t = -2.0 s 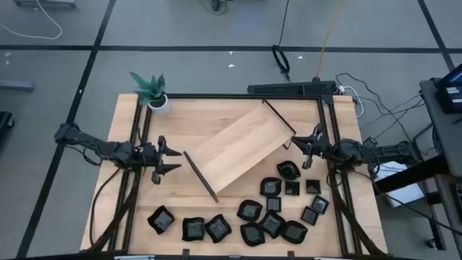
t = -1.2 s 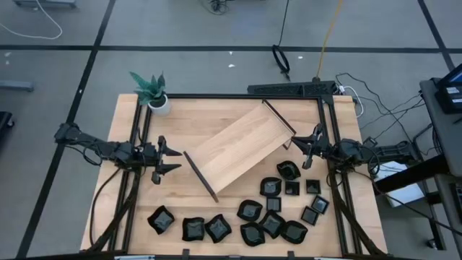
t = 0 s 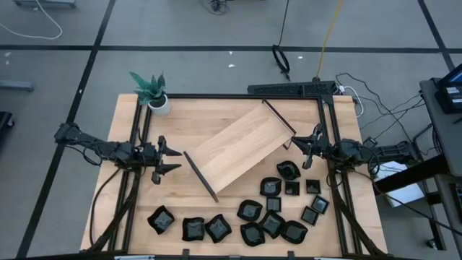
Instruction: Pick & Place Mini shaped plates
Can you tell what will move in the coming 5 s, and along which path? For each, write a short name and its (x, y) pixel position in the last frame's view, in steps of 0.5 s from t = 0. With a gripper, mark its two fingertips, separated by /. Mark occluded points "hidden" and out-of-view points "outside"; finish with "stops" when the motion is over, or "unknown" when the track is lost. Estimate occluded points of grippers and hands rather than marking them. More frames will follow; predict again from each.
robot's left gripper: (183, 155)/(181, 166) (183, 155)/(181, 166) (182, 154)/(182, 164) (182, 153)/(182, 164) (181, 150)/(181, 160) (182, 148)/(182, 158) (183, 145)/(184, 154) stops
robot's right gripper: (290, 140)/(291, 139) (290, 140)/(291, 139) (290, 140)/(291, 139) (290, 140)/(291, 139) (291, 139)/(291, 139) (290, 143)/(291, 138) (281, 158)/(284, 149) (287, 168)/(292, 164) (292, 169)/(295, 165) (290, 168)/(293, 164) (297, 165)/(301, 162)

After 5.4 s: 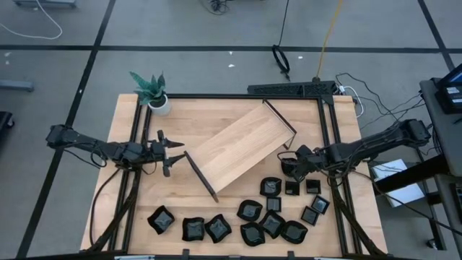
black leaf-shaped mini plate: (291, 168) (288, 169) (285, 171) (280, 173) (270, 168) (263, 136) (260, 122) (262, 120) stops
robot's right gripper: (294, 168)/(298, 164) (295, 167)/(297, 165) (292, 167)/(292, 166) (285, 167)/(285, 167) (271, 160)/(271, 160) (265, 130)/(265, 130) (264, 115)/(264, 115) (267, 109)/(267, 108) (263, 105)/(265, 101) (254, 154)/(255, 148) (267, 183)/(269, 175)

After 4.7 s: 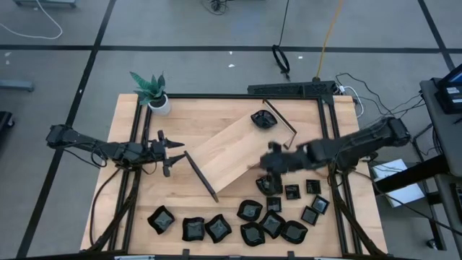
robot's right gripper: (258, 177)/(258, 168) (269, 183)/(271, 175) (273, 180)/(276, 173) (271, 181)/(274, 176) (272, 181)/(274, 177) (271, 181)/(272, 177) (272, 179)/(272, 179) (271, 179)/(271, 179) (268, 179)/(268, 179) (270, 178)/(270, 178) (270, 166)/(270, 166)

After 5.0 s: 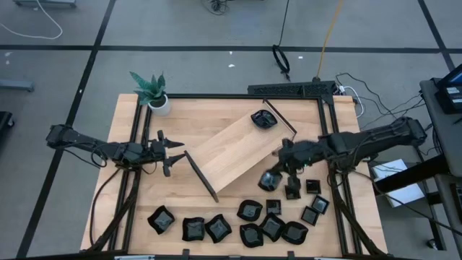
black leaf-shaped mini plate: (270, 181) (263, 132) (261, 120) stops
robot's right gripper: (270, 166)/(270, 166) (267, 117)/(267, 117) (265, 110)/(265, 110) (267, 109)/(267, 109) (269, 109)/(269, 109) (269, 109)/(269, 108) (268, 103)/(271, 99) (261, 138)/(261, 134) (261, 181)/(260, 176) (281, 206)/(280, 202) (290, 214)/(290, 209)

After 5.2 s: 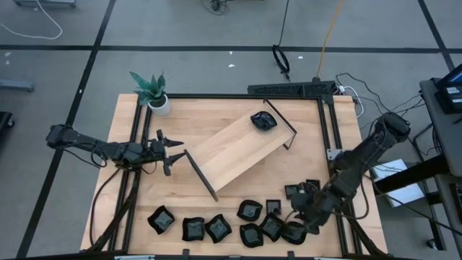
robot's right gripper: (294, 218)/(293, 213) (294, 223)/(293, 219) (295, 226)/(294, 221) (294, 226)/(293, 221) (293, 226)/(292, 221) (292, 227)/(291, 222) (291, 226)/(291, 222) (293, 229)/(292, 224) stops

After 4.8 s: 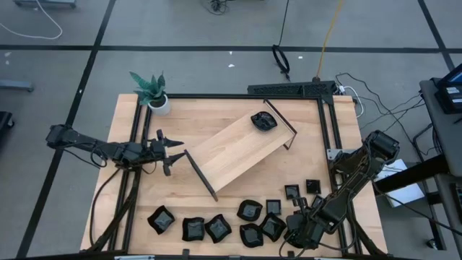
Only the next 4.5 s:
black leaf-shaped mini plate: (297, 236) (297, 237) (297, 235) (296, 236) (280, 222) (255, 179) (247, 134) (251, 127) (256, 121) (261, 114)
robot's right gripper: (294, 230)/(293, 225) (295, 231)/(294, 226) (295, 226)/(295, 226) (298, 228)/(298, 228) (278, 214)/(278, 214) (255, 160)/(255, 160) (252, 120)/(252, 120) (248, 96)/(248, 96) (260, 95)/(260, 95) (264, 103)/(264, 103)

